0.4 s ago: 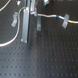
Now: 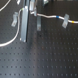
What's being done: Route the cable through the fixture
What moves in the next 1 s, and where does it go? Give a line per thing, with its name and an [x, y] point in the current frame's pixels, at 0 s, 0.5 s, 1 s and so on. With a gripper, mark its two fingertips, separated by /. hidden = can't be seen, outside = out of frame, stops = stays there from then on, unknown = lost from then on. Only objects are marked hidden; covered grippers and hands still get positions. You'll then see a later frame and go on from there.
white cable with colored bands: [34, 13] [33, 12] [32, 13]
robot gripper: [35, 16]/[35, 14] [34, 15]/[33, 13] [33, 15]/[32, 13]

